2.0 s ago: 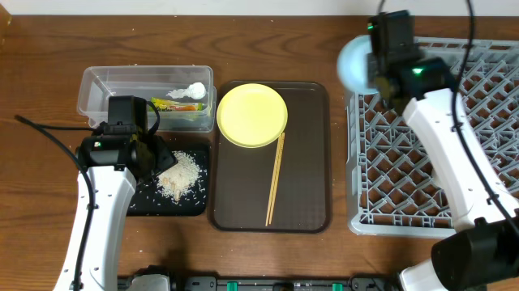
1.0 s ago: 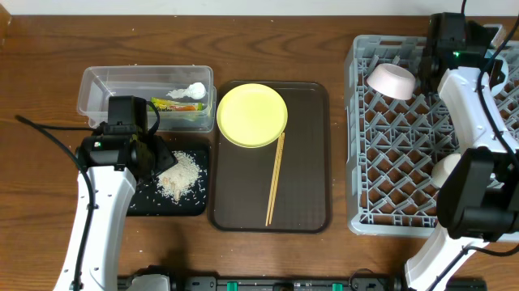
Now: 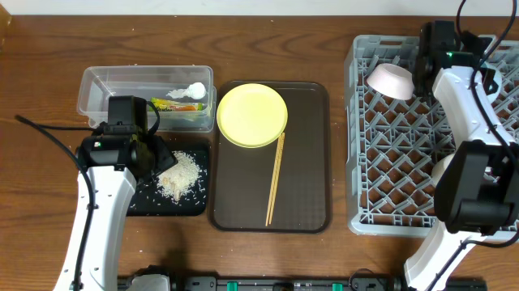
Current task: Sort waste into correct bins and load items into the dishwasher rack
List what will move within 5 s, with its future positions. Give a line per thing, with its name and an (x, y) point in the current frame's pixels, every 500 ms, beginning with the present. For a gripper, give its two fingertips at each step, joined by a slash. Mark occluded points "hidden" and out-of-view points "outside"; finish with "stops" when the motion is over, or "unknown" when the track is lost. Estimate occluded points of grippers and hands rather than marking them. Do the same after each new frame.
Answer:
light blue bowl: (482, 82) (484, 82) (483, 82) (480, 82) (474, 82) (461, 87) hidden (438, 110) stops
robot's right gripper: (496, 88)/(496, 88) (491, 90)/(491, 90) (493, 87)/(493, 87) (491, 88)/(491, 88) (493, 88)/(493, 88) (466, 93)/(469, 93) (421, 102)/(456, 104) (339, 73)/(376, 73) (274, 107)/(300, 103) (281, 115)/(291, 115) (284, 117)/(288, 117)

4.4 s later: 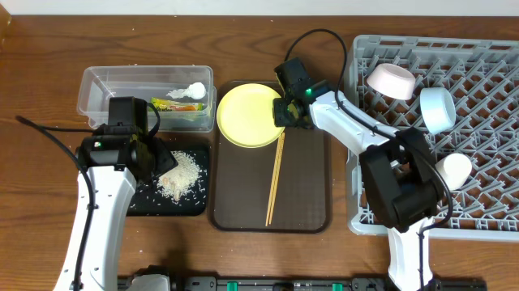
yellow plate: (252, 115) (253, 114) (255, 113) (289, 90) (383, 69) (422, 106) (407, 133) (402, 131) stops
robot's right gripper: (279, 116)/(293, 116) (283, 116)/(288, 117) (285, 116)/(285, 116) (317, 81)/(317, 81) (443, 57)/(443, 57) (484, 102)/(484, 102) (442, 117)/(442, 117) (412, 102)/(450, 103) (355, 86)/(388, 85) (283, 143)/(310, 140) (275, 165)/(299, 165)

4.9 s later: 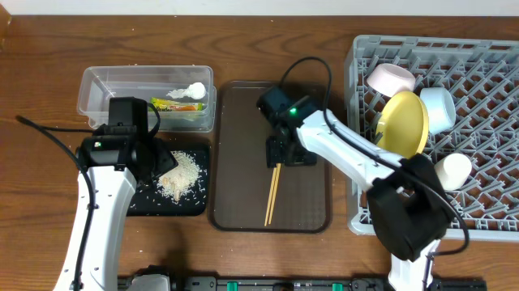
wooden chopstick: (277, 179) (277, 179) (278, 179) (284, 179) (292, 179) (304, 163) (357, 135) (372, 150) (364, 157) stops
robot's right gripper: (275, 163)/(300, 163) (276, 170)/(300, 169) (278, 172)/(302, 171) (284, 174)/(298, 174) (291, 175)/(291, 175) (303, 154)/(303, 154) (369, 132)/(369, 132) (371, 140)/(376, 140) (359, 134)/(373, 135) (288, 127)/(306, 122) (264, 175)/(281, 172)

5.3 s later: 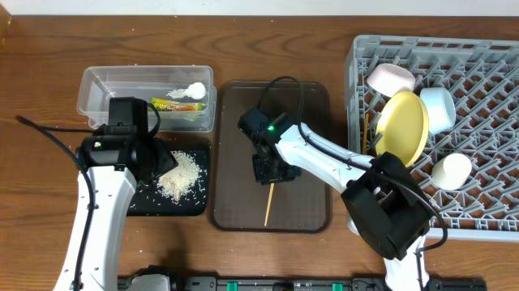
wooden chopstick: (273, 180) (274, 180) (288, 165) (332, 137) (371, 145) (367, 155) stops
robot's left gripper: (141, 178)/(165, 162) (141, 178)/(165, 162) (141, 178)/(165, 162) (141, 178)/(165, 162) (141, 178)/(165, 162) (141, 178)/(165, 162) (157, 158)/(189, 145) (168, 187)/(203, 182) (159, 188)/(200, 189) (155, 193)/(197, 195) (155, 193)/(197, 196)
robot's right gripper: (267, 180)/(279, 179) (273, 182)/(280, 181) (279, 176)/(279, 176) (345, 130)/(345, 130) (372, 146)/(372, 146) (368, 145)/(378, 146) (348, 117)/(364, 118) (363, 129)/(383, 131) (351, 157)/(395, 159) (356, 161)/(401, 164) (359, 162)/(404, 166)

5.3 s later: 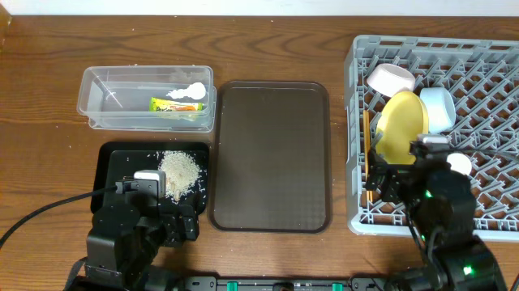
robot's left gripper: (155, 194)/(197, 196) (155, 194)/(197, 196) (155, 194)/(197, 196) (155, 194)/(197, 196) (155, 194)/(197, 196) (151, 190)/(194, 191) (149, 177)/(188, 174) (146, 167)/(185, 164) stops
robot's right gripper: (370, 152)/(415, 153) (383, 160)/(429, 158) (385, 162)/(431, 161) (381, 165)/(426, 164) stops

